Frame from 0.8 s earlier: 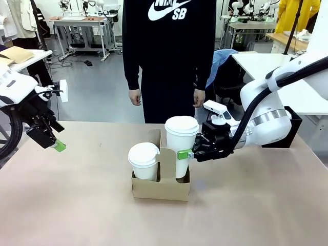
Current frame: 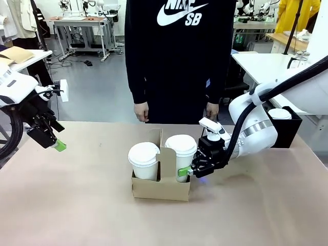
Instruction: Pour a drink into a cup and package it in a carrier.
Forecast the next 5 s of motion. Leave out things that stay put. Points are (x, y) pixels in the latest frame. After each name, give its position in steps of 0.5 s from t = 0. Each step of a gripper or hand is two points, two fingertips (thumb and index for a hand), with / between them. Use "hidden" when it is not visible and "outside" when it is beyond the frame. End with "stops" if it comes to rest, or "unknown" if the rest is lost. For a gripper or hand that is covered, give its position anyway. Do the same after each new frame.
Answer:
white lidded paper cup: (180, 161) (179, 163) (178, 165) (179, 165) (179, 166) (179, 166) (179, 166) (180, 165) (182, 165) (207, 118) (258, 68)
white lidded paper cup: (145, 167) (146, 166) (146, 165) (146, 166) (146, 166) (146, 166) (146, 166) (146, 165) (148, 164) (189, 120) (247, 72)
brown cardboard cup carrier: (161, 172) (161, 171) (161, 170) (161, 170) (161, 171) (161, 171) (161, 171) (162, 170) (164, 170) (195, 126) (251, 77)
hand on the left: (147, 118)/(146, 121) (143, 120)/(141, 123) (142, 122)/(139, 125) (149, 122)/(147, 125) (157, 122)/(154, 125) (155, 121)/(152, 125) (155, 119)/(152, 123) (159, 122)/(156, 127) (167, 137)/(162, 141) (210, 90)/(204, 94) (264, 47)/(260, 50)
hand on the right: (208, 116)/(209, 120) (206, 119)/(208, 123) (206, 122)/(208, 125) (211, 123)/(214, 125) (217, 123)/(220, 126) (216, 124)/(219, 126) (215, 124)/(218, 126) (214, 120)/(216, 123) (211, 111)/(210, 115) (206, 99)/(206, 103) (209, 91)/(209, 95)
robot's right gripper: (166, 158)/(178, 171) (166, 159)/(179, 176) (177, 149)/(190, 167) (222, 136)/(228, 150) (276, 137)/(272, 146) stops

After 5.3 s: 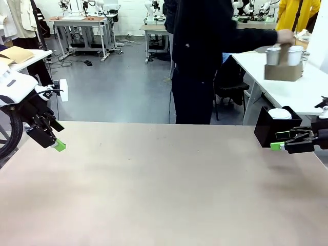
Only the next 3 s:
white lidded paper cup: (294, 59) (306, 62) (312, 66) stops
white lidded paper cup: (274, 60) (294, 63) (303, 67) stops
brown cardboard cup carrier: (283, 66) (301, 65) (306, 69) stops
black chair with blue garment: (227, 82) (227, 82) (227, 82) (227, 82) (227, 82) (223, 83) (219, 84)
hand on the left: (294, 43)/(290, 46) (315, 48)/(317, 49) (323, 50)/(326, 51) (267, 86)/(265, 90) (247, 100)/(244, 105) (282, 68)/(282, 72) (311, 42)/(312, 45)

